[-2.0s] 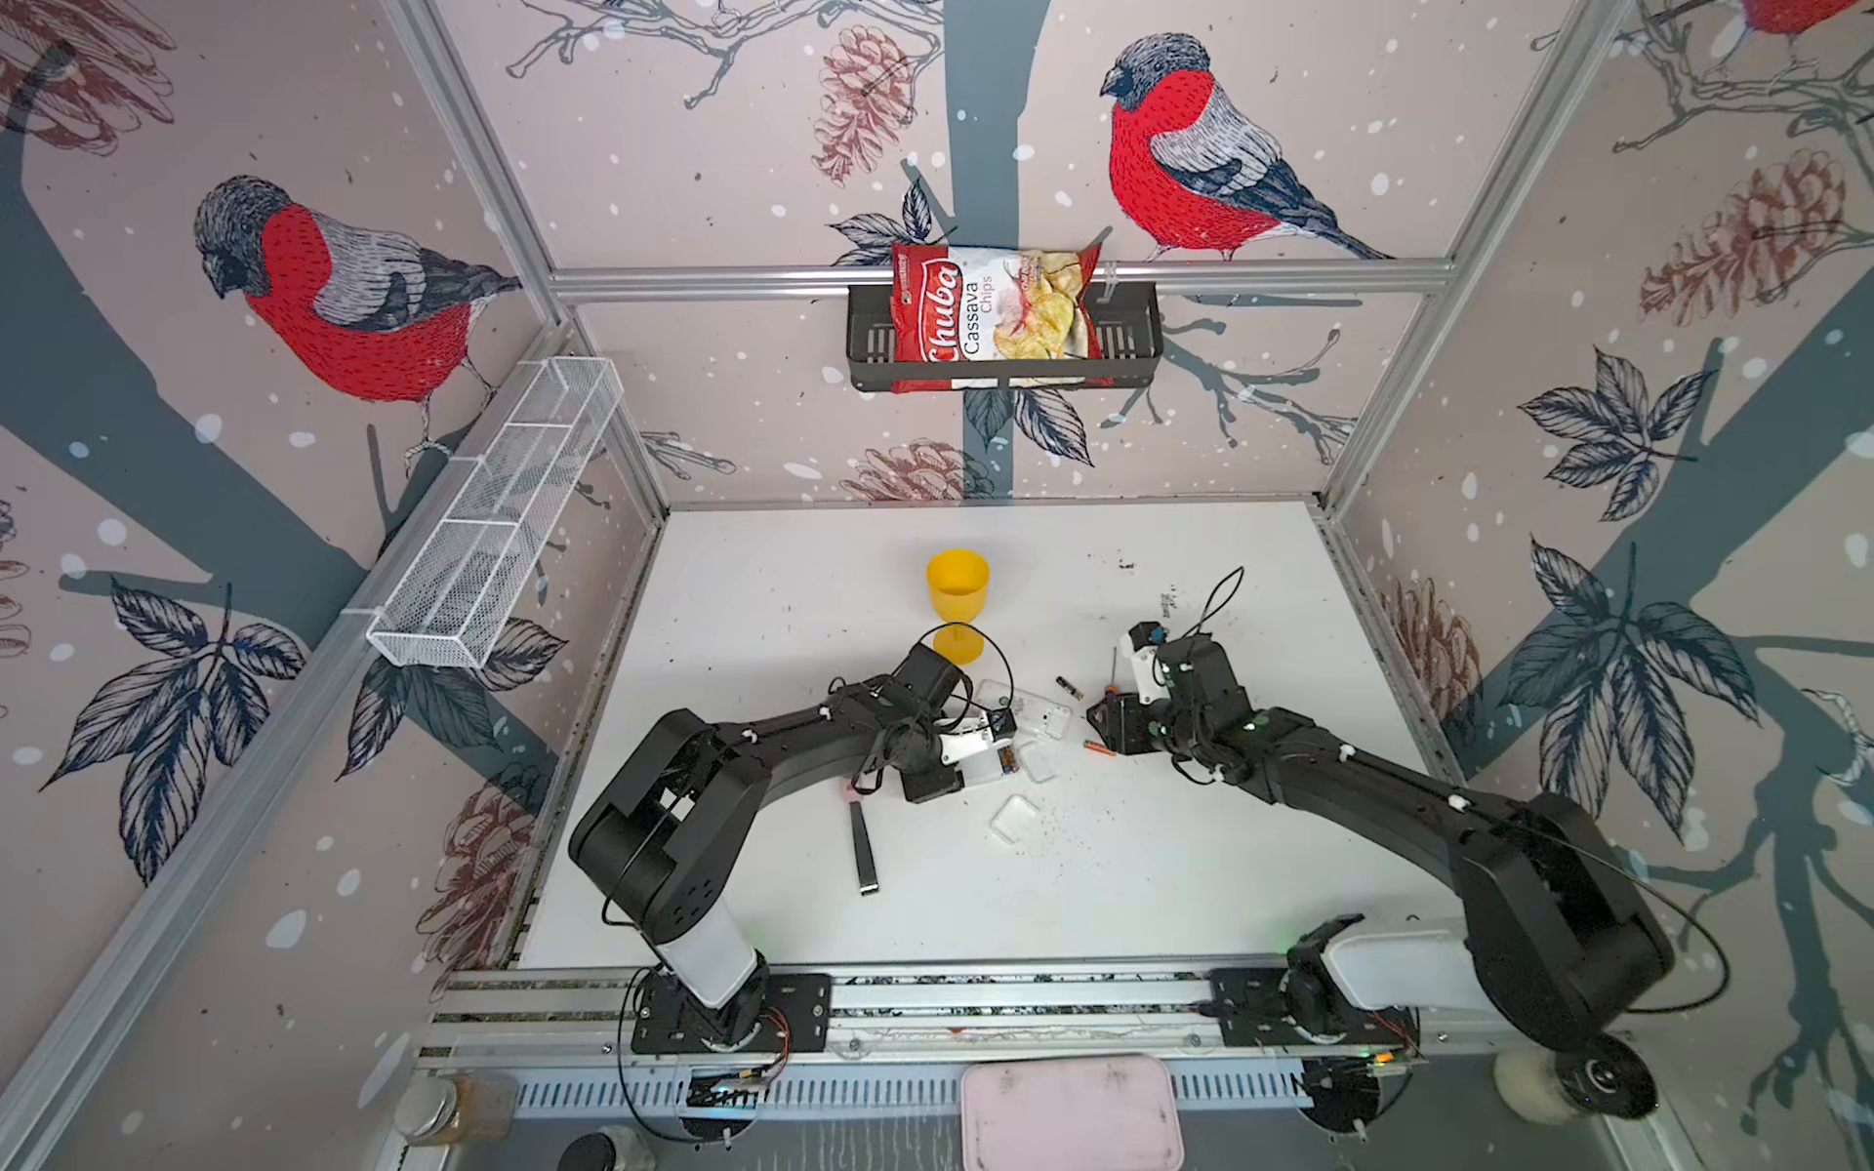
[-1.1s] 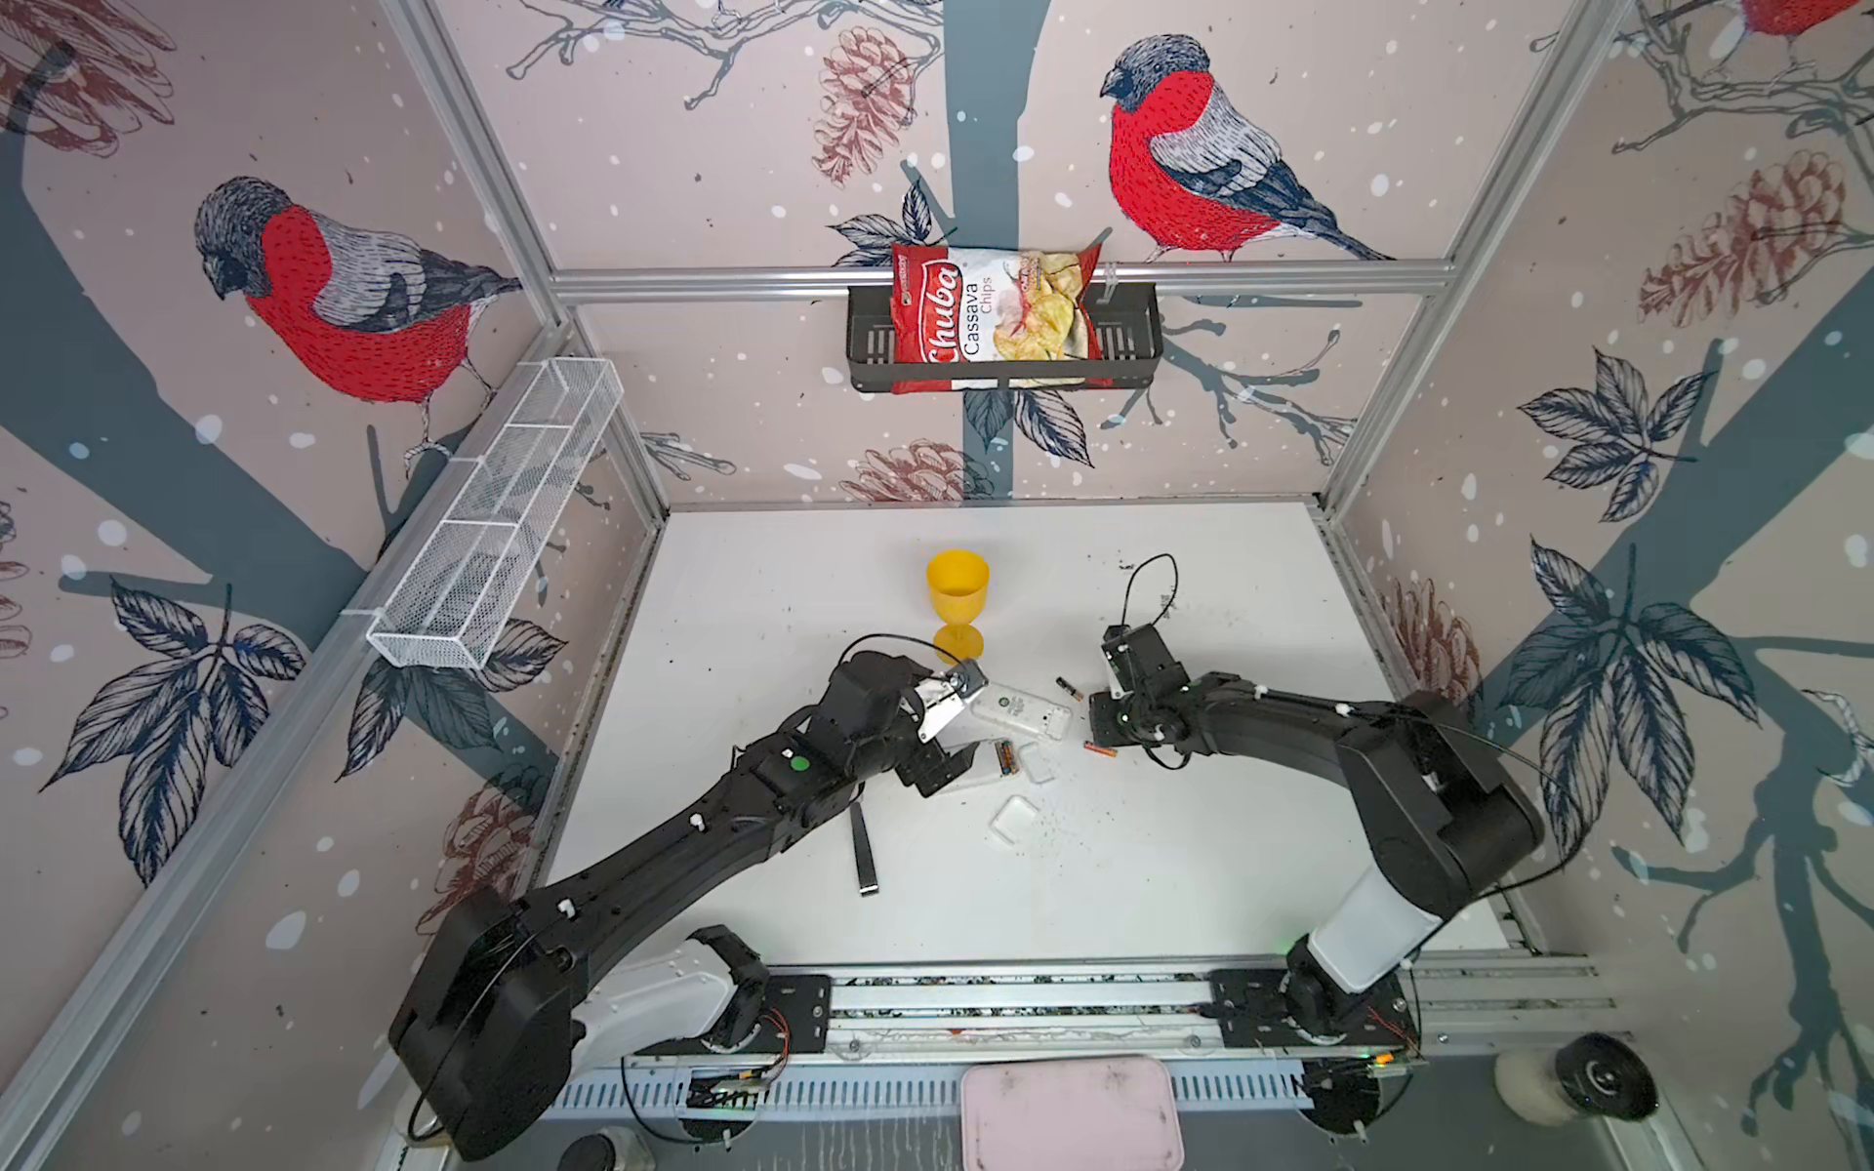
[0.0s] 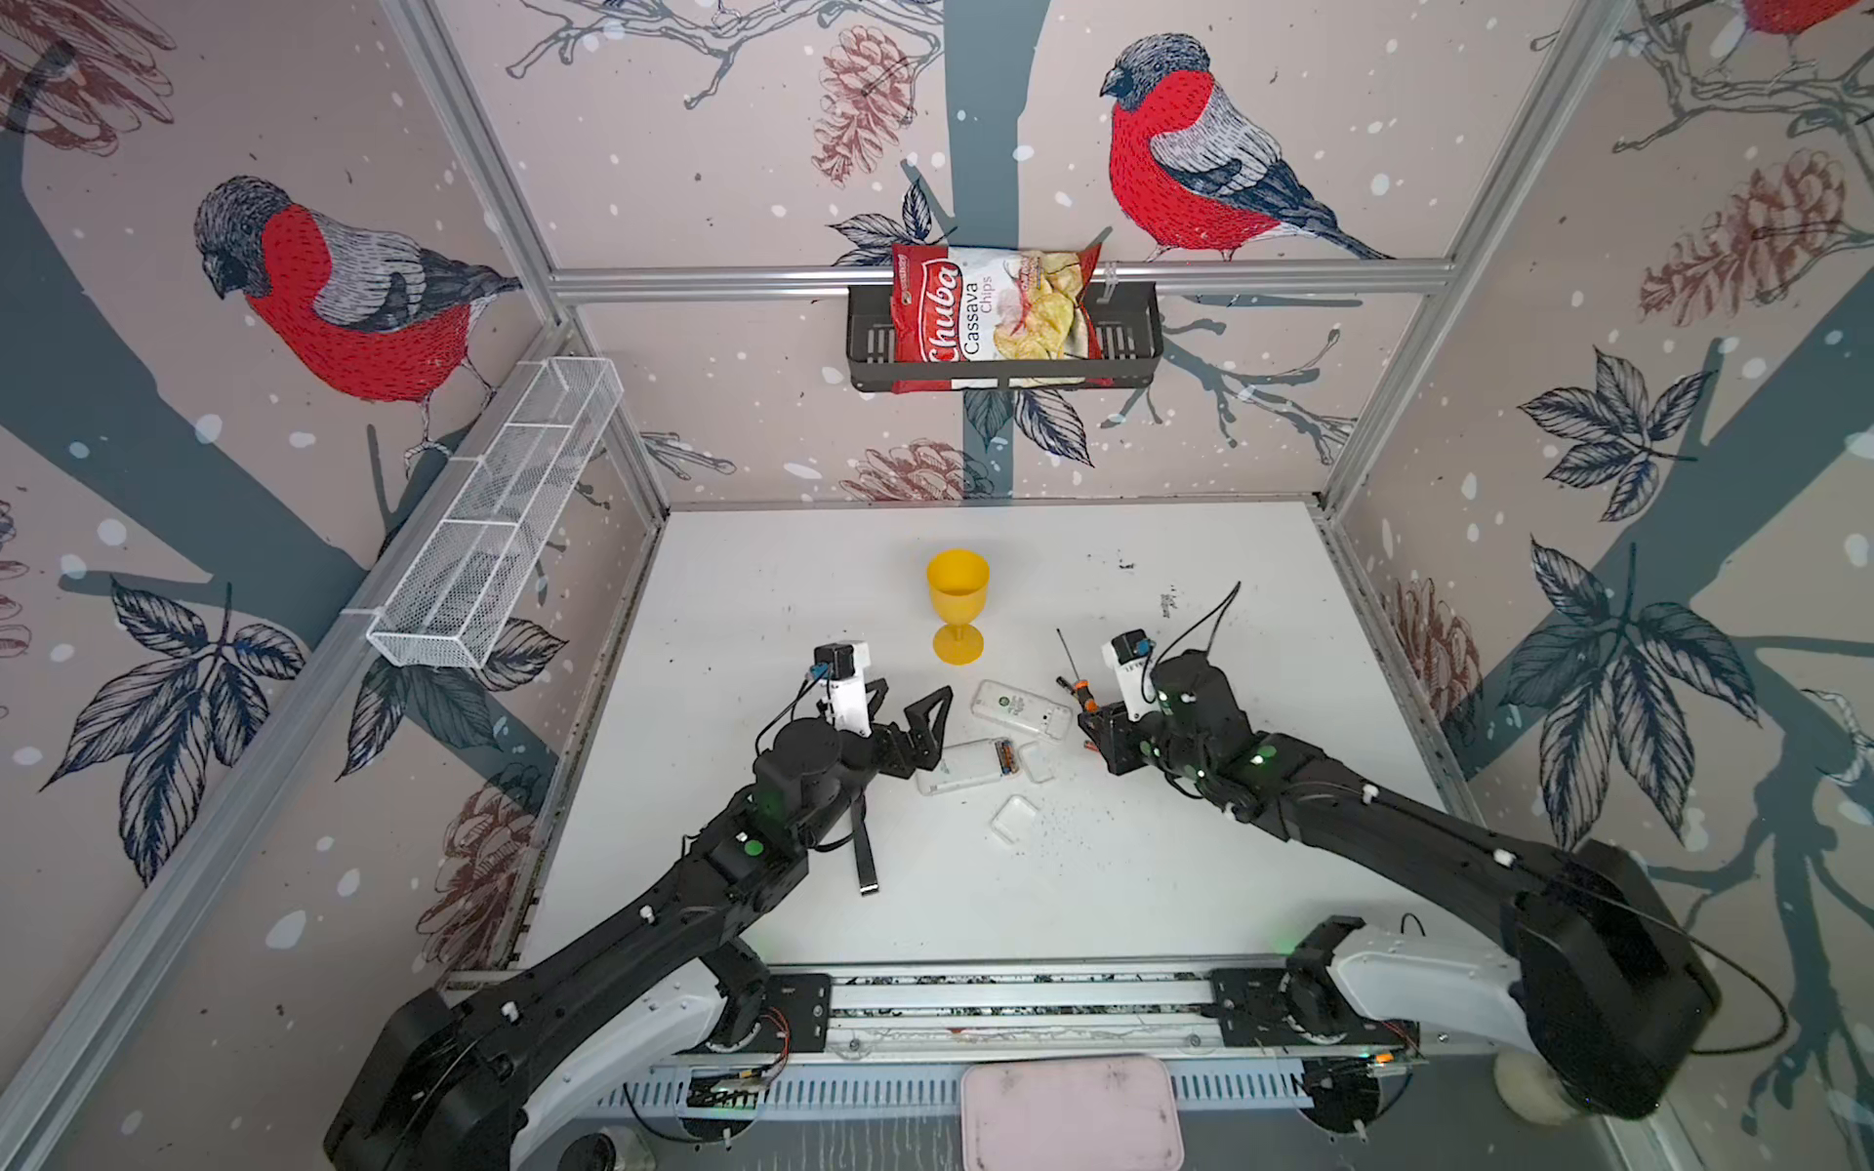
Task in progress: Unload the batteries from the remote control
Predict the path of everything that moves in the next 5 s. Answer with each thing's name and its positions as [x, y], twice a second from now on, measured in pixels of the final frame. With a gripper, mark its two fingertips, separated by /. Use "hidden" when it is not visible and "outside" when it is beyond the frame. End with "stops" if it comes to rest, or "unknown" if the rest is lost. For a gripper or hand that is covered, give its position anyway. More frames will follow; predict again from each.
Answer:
orange-handled screwdriver: [1081, 685] [1051, 670] [1025, 659] [998, 647] [991, 648] [982, 664] [976, 670] [979, 662] stops
robot's left gripper: [887, 682]/[948, 691] [935, 683]/[971, 690] [912, 676]/[946, 686] [885, 683]/[924, 683] stops
robot's right gripper: [1080, 719]/[1096, 714] [1056, 708]/[1067, 699] [1007, 696]/[1018, 684] [1008, 683]/[1022, 669] [1003, 675]/[1018, 661] [989, 690]/[1004, 675] stops

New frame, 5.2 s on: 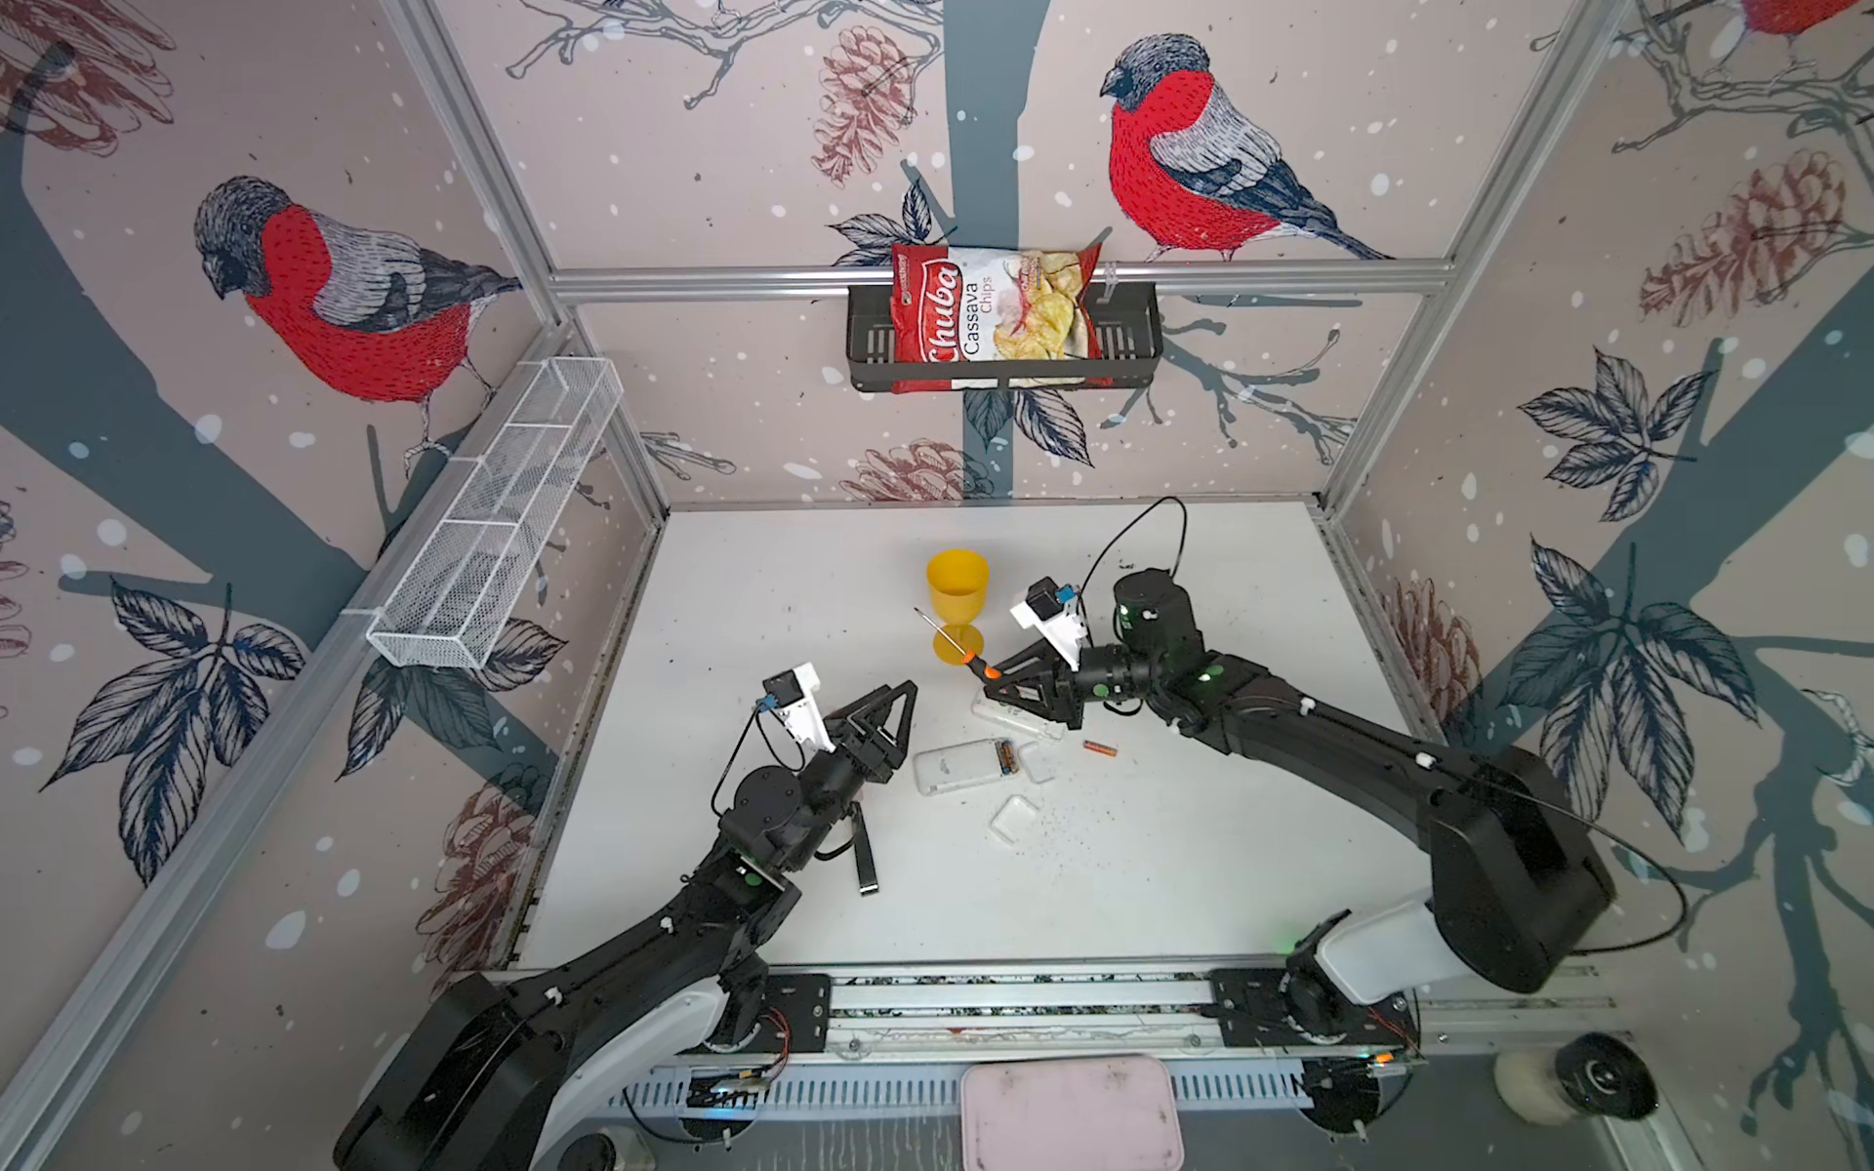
orange-handled screwdriver: [978, 662] [975, 656] [970, 630] [972, 629] [972, 632] [975, 627] [975, 616] [974, 611] [972, 609] [983, 603] [1004, 606]
robot's left gripper: [891, 688]/[913, 686] [895, 676]/[917, 673] [922, 625]/[938, 620] [947, 605]/[958, 600] [959, 607]/[960, 606] [950, 596]/[950, 595] [959, 589]/[960, 589] [957, 582]/[958, 582] [958, 578]/[959, 578] [959, 581]/[959, 581] [936, 601]/[960, 595]
robot's right gripper: [986, 690]/[991, 676] [984, 682]/[986, 670] [983, 659]/[986, 647] [986, 655]/[989, 643] [989, 661]/[993, 649] [1007, 666]/[1025, 635] [1004, 627]/[1001, 622] [985, 611]/[975, 612] [979, 606]/[971, 607] [977, 609]/[974, 609] [1007, 601]/[1006, 600]

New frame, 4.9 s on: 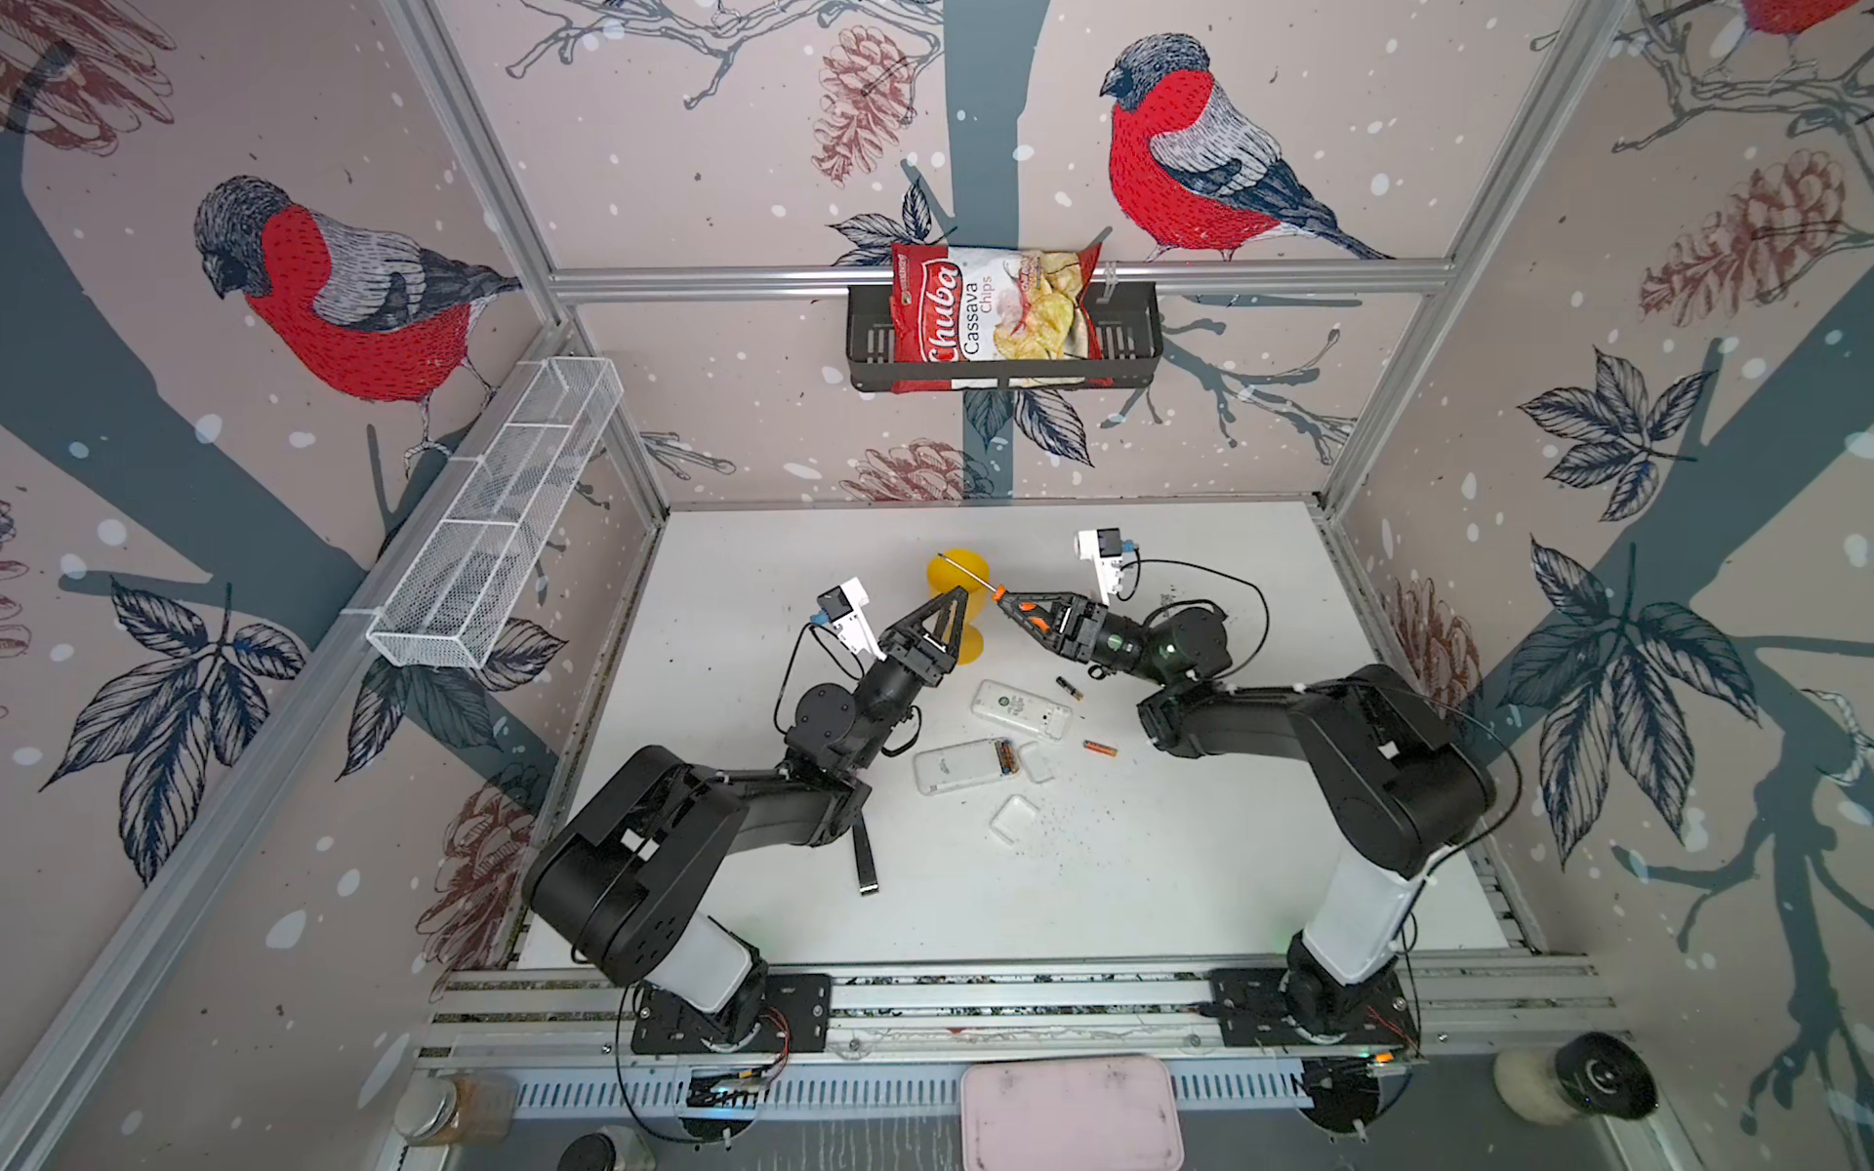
orange-handled screwdriver: [998, 594] [1026, 651] [1050, 697] [1058, 697] [1060, 697] [1060, 697] [1060, 732] [1053, 762] stops
robot's left gripper: [947, 598]/[964, 592] [893, 652]/[932, 648] [905, 718]/[968, 735] [916, 759]/[981, 791] [907, 765]/[973, 791] [880, 770]/[948, 784] [872, 739]/[942, 744] [891, 729]/[959, 736] [899, 731]/[963, 738] [908, 735]/[968, 742] [918, 739]/[974, 745]
robot's right gripper: [1002, 601]/[1000, 600] [1028, 642]/[1035, 640] [1053, 700]/[1063, 697] [1065, 706]/[1075, 702] [1069, 702]/[1079, 699] [1068, 703]/[1079, 699] [1060, 736]/[1071, 731] [1051, 771]/[1062, 766] stops

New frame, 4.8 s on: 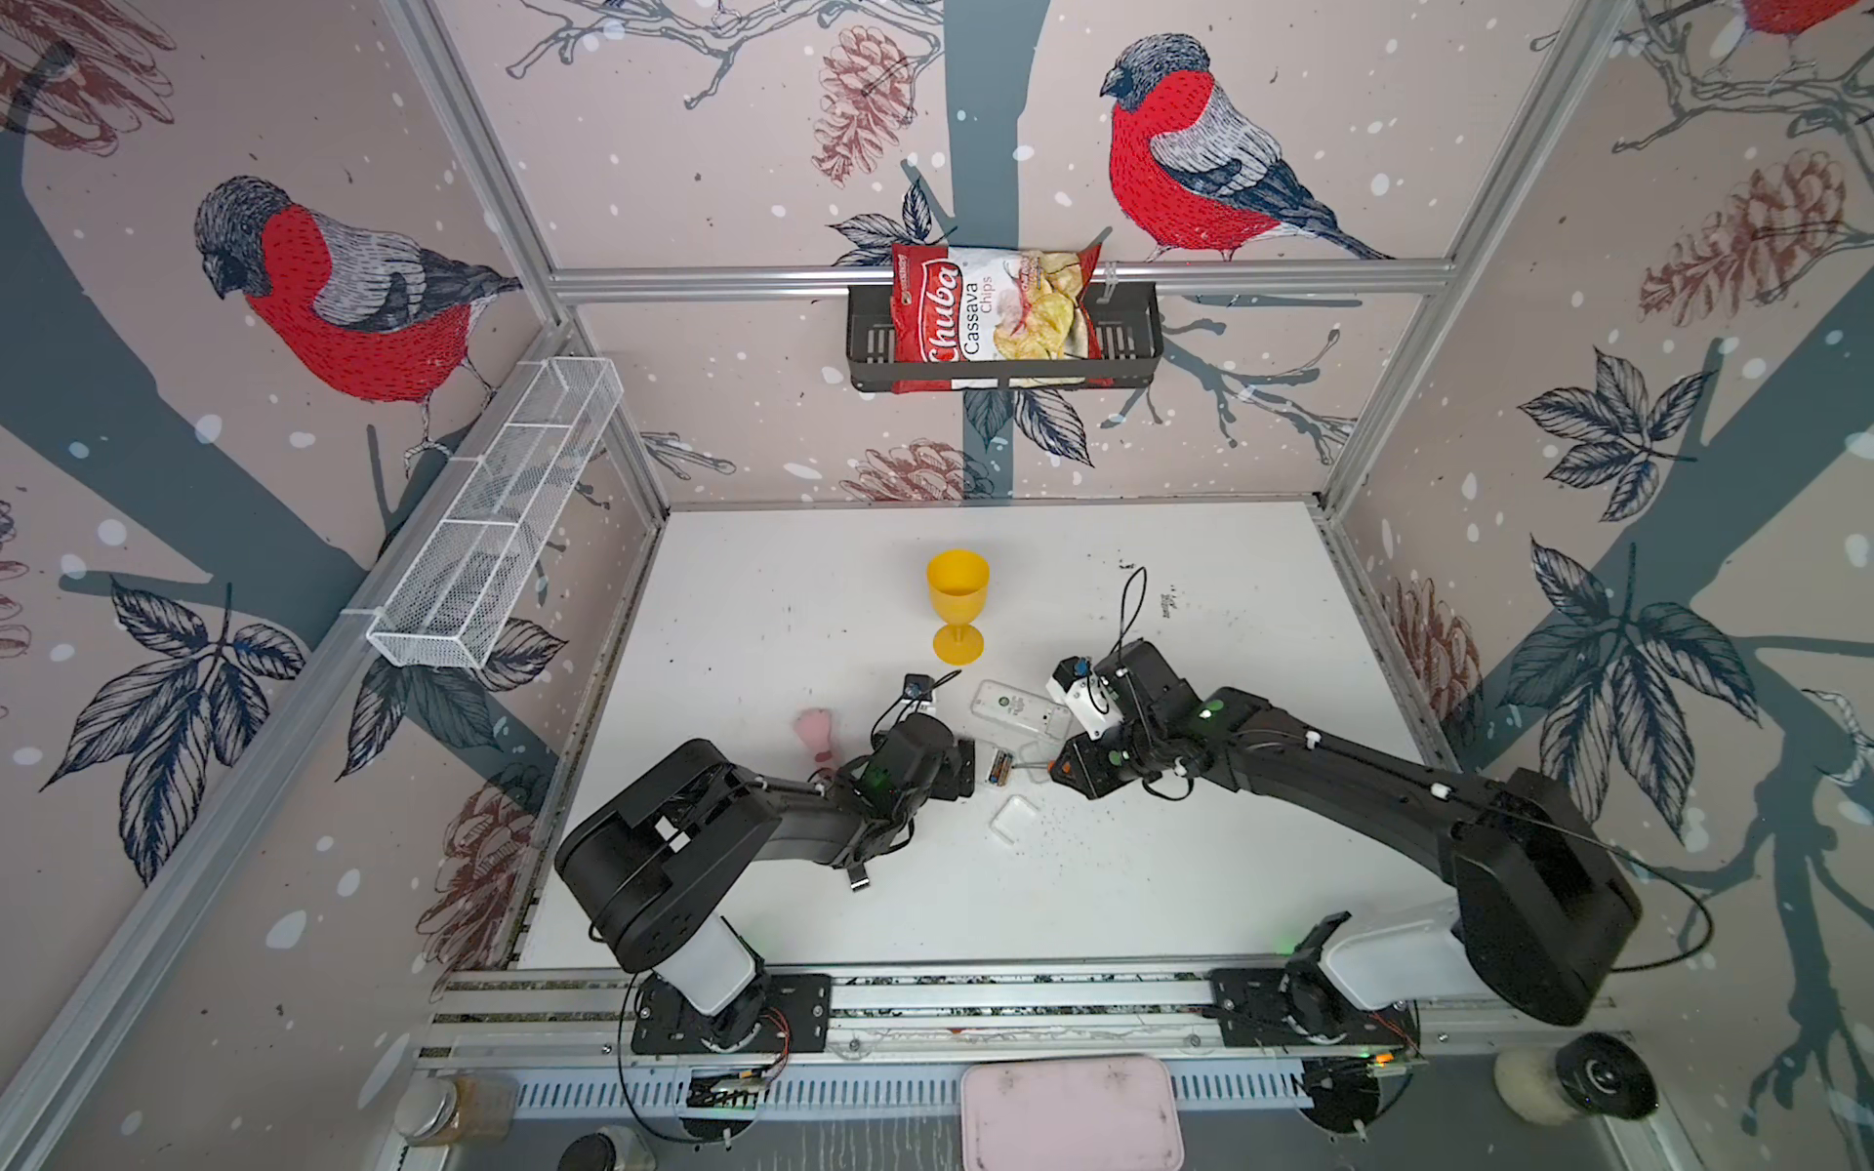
black and copper battery: [1004, 767] [1004, 767] [1003, 767] [1003, 765] [1008, 759] [1013, 755] [1012, 755] [987, 798] [946, 872] hidden hidden

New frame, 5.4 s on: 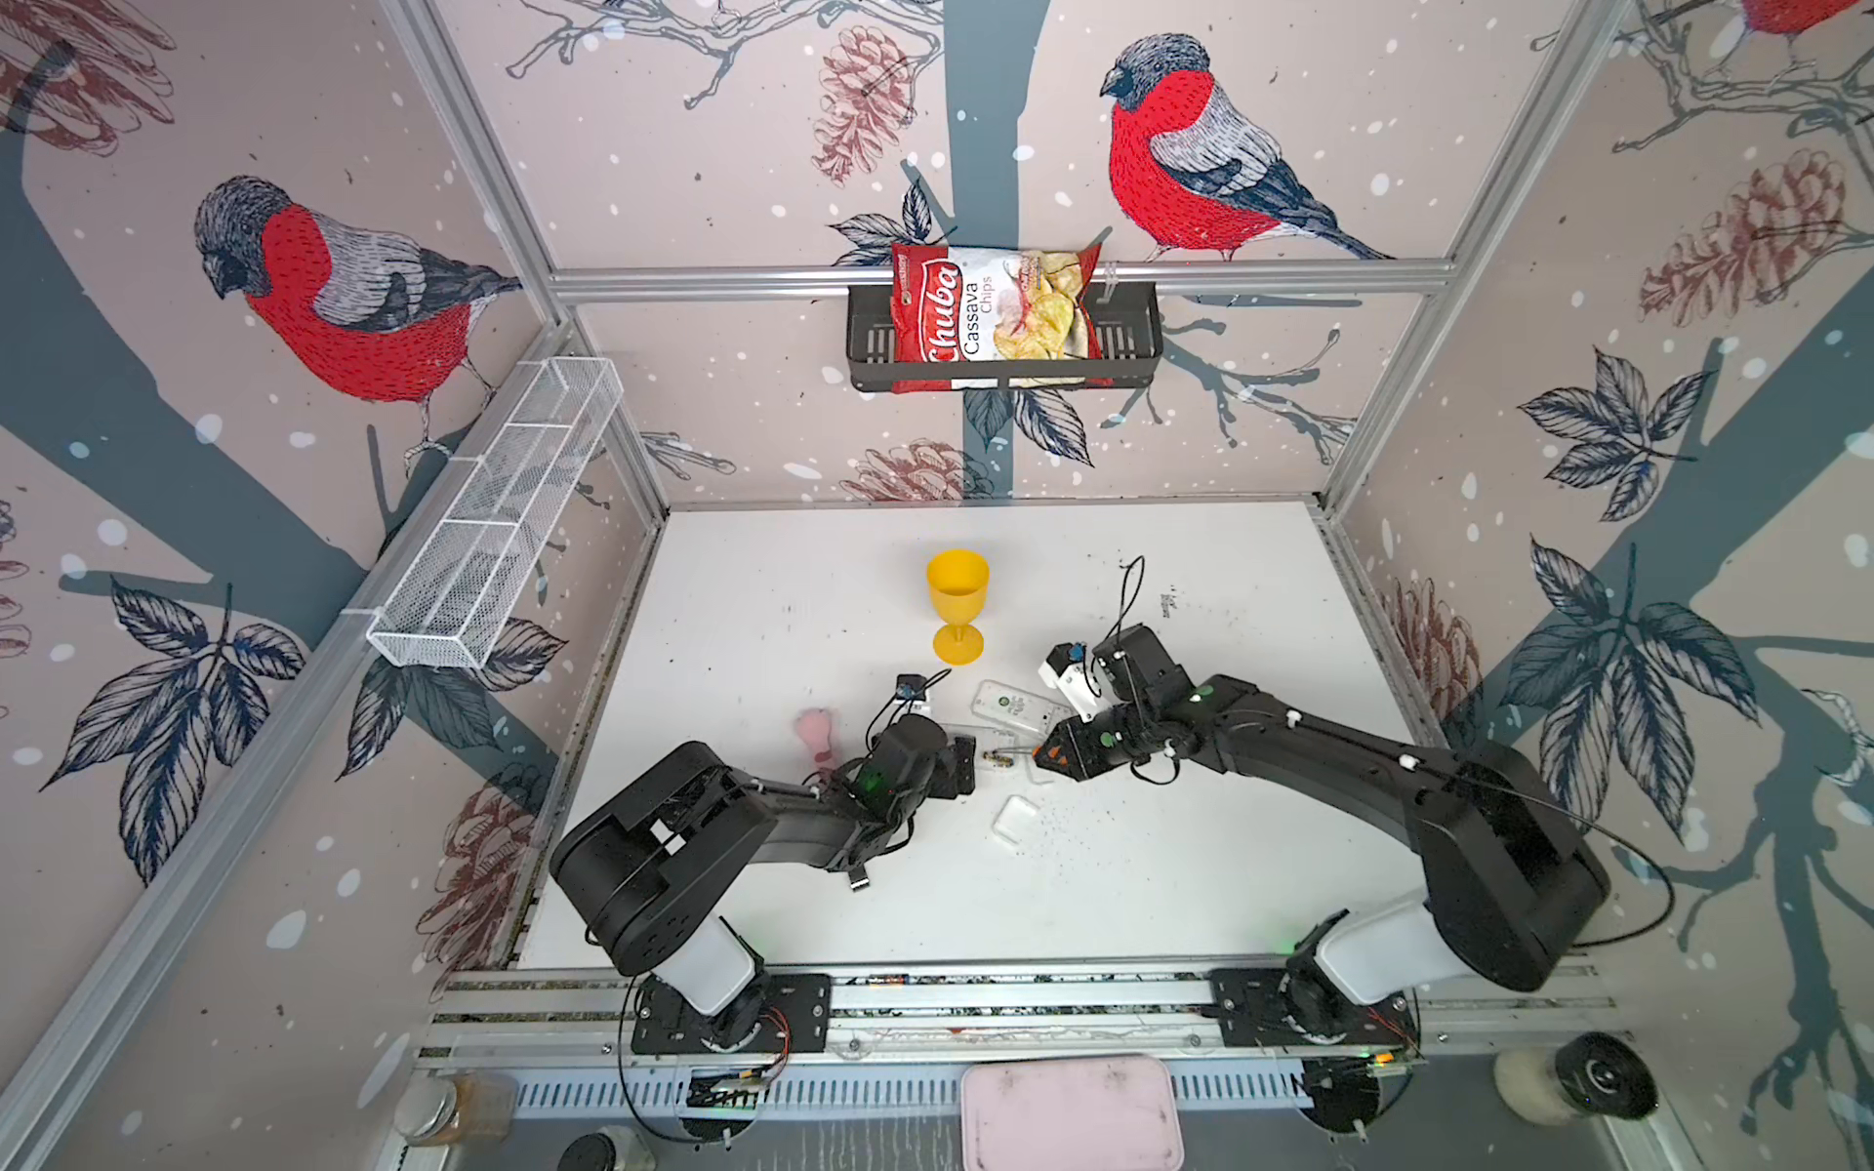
orange-handled screwdriver: [1034, 755] [1043, 773] [1045, 749] [1040, 753] [1039, 755] [1075, 741] [1137, 709] stops
robot's left gripper: [916, 740]/[973, 743] [916, 741]/[973, 744] [917, 740]/[974, 743] [915, 741]/[972, 744] [915, 741]/[972, 743] [909, 728]/[973, 732] [888, 701]/[956, 703] [862, 715]/[932, 717] [832, 692]/[902, 685] [763, 683]/[832, 660] [714, 656]/[784, 628]
robot's right gripper: [1037, 761]/[1047, 758] [1041, 781]/[1051, 777] [1049, 757]/[1059, 754] [1040, 765]/[1051, 762] [1036, 768]/[1046, 765] [1064, 736]/[1075, 733] [1137, 720]/[1151, 722] [1114, 714]/[1140, 719] [1118, 680]/[1161, 688] [1187, 622]/[1256, 647] [1239, 650]/[1316, 672]

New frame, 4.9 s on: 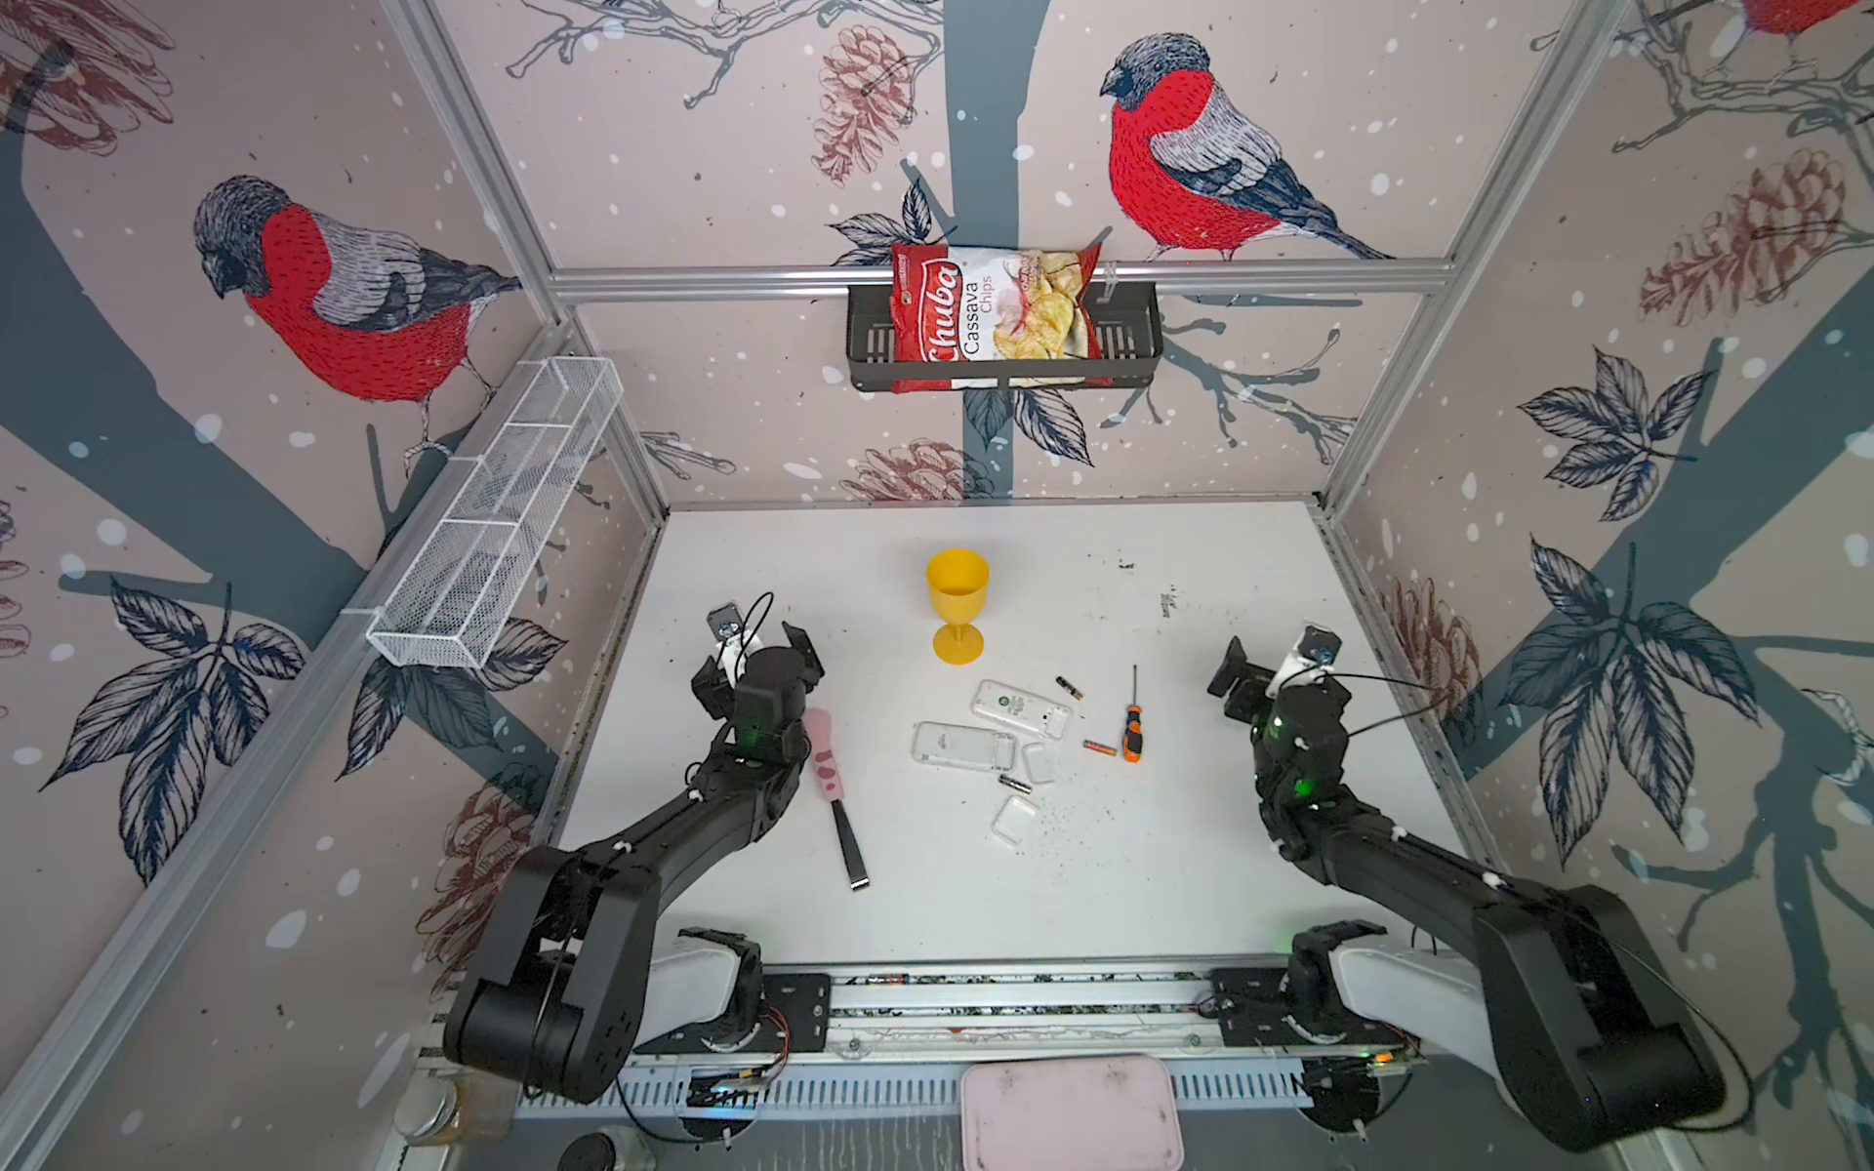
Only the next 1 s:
robot's right gripper: [1236, 642]/[1312, 666] [1268, 676]/[1347, 703] [1263, 635]/[1337, 657]

